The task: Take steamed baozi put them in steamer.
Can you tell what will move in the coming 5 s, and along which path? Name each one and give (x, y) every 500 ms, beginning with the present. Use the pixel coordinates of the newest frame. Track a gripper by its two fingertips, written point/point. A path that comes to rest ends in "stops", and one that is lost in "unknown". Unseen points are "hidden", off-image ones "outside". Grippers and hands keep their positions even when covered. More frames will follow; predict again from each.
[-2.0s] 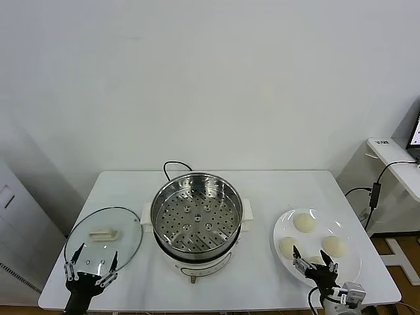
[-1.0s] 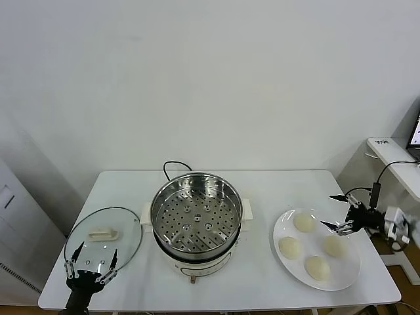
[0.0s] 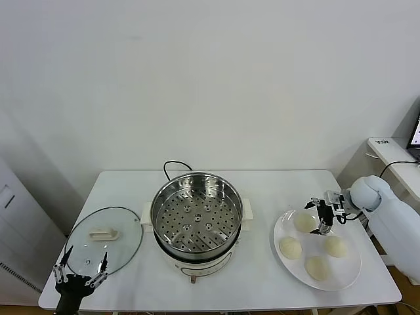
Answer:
white baozi: (304, 222) (304, 221) (296, 207) (254, 172) (208, 178) (196, 196) stops
robot's left gripper: (73, 250)/(105, 255) (73, 249)/(105, 254) (70, 250)/(103, 255) (64, 251)/(97, 256) (54, 254)/(89, 257) (52, 257)/(87, 259) (50, 258)/(86, 260) (53, 254)/(88, 257) stops
robot's right gripper: (306, 209)/(310, 232) (304, 215)/(307, 229) (293, 193)/(296, 202) (235, 163)/(242, 171) (197, 181)/(210, 187) (188, 197)/(204, 201) (180, 188)/(204, 196) (227, 163)/(241, 183) (279, 201)/(289, 223) (289, 229)/(298, 253) (287, 240)/(293, 258)

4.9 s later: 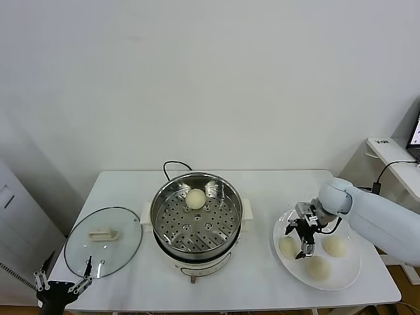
white baozi: (289, 247) (289, 233) (265, 203) (215, 198) (180, 213) (169, 216) stops
robot's left gripper: (55, 255)/(90, 259) (55, 255)/(90, 259) (55, 252)/(90, 256) (53, 252)/(89, 256) (52, 253)/(87, 256) (52, 253)/(87, 256) (57, 249)/(92, 253) (64, 247)/(98, 252) (66, 249)/(100, 254) stops
robot's right gripper: (287, 238)/(295, 258) (290, 233)/(294, 243) (259, 189)/(262, 197) (208, 201)/(210, 210) (178, 214)/(180, 223) (172, 205)/(174, 224) (210, 175)/(213, 199) (277, 183)/(283, 206) (307, 229)/(320, 254) (314, 254)/(328, 280) (315, 261)/(322, 275)

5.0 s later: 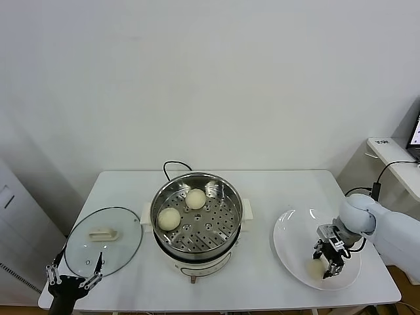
white baozi: (318, 268) (280, 240) (243, 213) (213, 211) (201, 235) (200, 238) stops
robot's left gripper: (67, 250)/(100, 255) (67, 248)/(100, 254) (62, 250)/(96, 255) (57, 253)/(92, 257) (53, 254)/(89, 257) (55, 252)/(90, 256) (56, 251)/(91, 255) (62, 247)/(96, 251) (70, 244)/(103, 249) (73, 243)/(105, 250) (74, 244)/(106, 250)
robot's right gripper: (315, 261)/(322, 275) (299, 215)/(301, 220) (241, 179)/(246, 183) (205, 219)/(211, 220) (199, 238)/(207, 237) (191, 237)/(212, 235) (200, 192)/(226, 203) (282, 170)/(296, 190) (323, 210)/(334, 232) (330, 234)/(340, 256) (331, 240)/(336, 253)

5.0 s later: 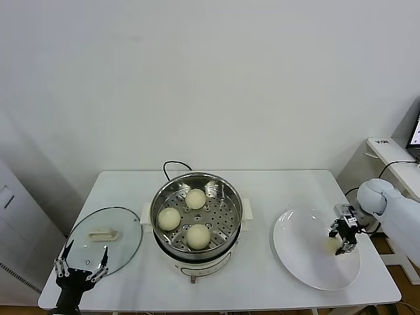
white baozi: (334, 245) (308, 213) (251, 177) (225, 197) (220, 207) (219, 211) stops
robot's left gripper: (74, 244)/(106, 250) (74, 243)/(107, 249) (75, 241)/(108, 248) (74, 241)/(106, 247) (72, 241)/(105, 247) (70, 240)/(103, 246) (72, 236)/(105, 242) (80, 232)/(113, 239) (77, 232)/(109, 240) (69, 237)/(97, 247) (87, 233)/(100, 248)
robot's right gripper: (331, 240)/(336, 253) (302, 203)/(305, 212) (237, 174)/(240, 184) (221, 197)/(223, 207) (220, 206)/(222, 219) (217, 194)/(221, 218) (212, 132)/(202, 153) (277, 136)/(257, 143) (313, 189)/(289, 191) (327, 222)/(301, 221) (335, 235)/(307, 233)

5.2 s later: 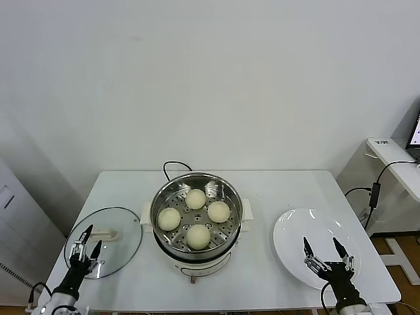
glass lid with cream handle: (103, 242) (103, 242) (103, 242) (98, 238) (81, 216) (124, 212) (167, 207) (193, 204) (196, 209) stops
robot's left gripper: (91, 228)/(100, 243) (94, 221)/(99, 237) (96, 216)/(100, 229) (95, 216)/(97, 220) (74, 195)/(75, 197) (101, 179)/(102, 180) (157, 181)/(158, 183) (185, 180)/(185, 182) (189, 186)/(190, 187) (191, 188)/(191, 189) (191, 190)/(191, 191)
robot's right gripper: (337, 237)/(309, 235) (341, 240)/(312, 238) (342, 241)/(313, 239) (342, 240)/(313, 239) (337, 240)/(309, 239) (334, 237)/(307, 237) (333, 238)/(305, 239) (328, 239)/(301, 241) stops

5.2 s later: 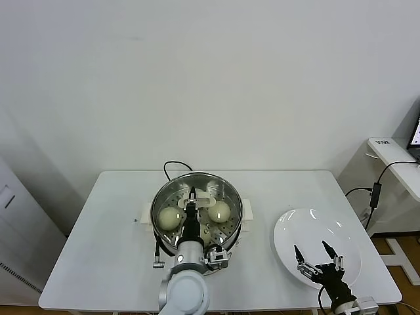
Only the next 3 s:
robot's left gripper: (191, 190)/(192, 191) (191, 190)/(192, 191) (190, 189)/(191, 194) (180, 186)/(187, 203) (161, 186)/(175, 207) (127, 180)/(152, 196) (94, 199)/(125, 206)
robot's right gripper: (326, 240)/(299, 243) (325, 241)/(298, 244) (325, 241)/(298, 244) (322, 240)/(296, 243) (319, 233)/(293, 236) (319, 214)/(293, 215) (318, 216)/(294, 215)

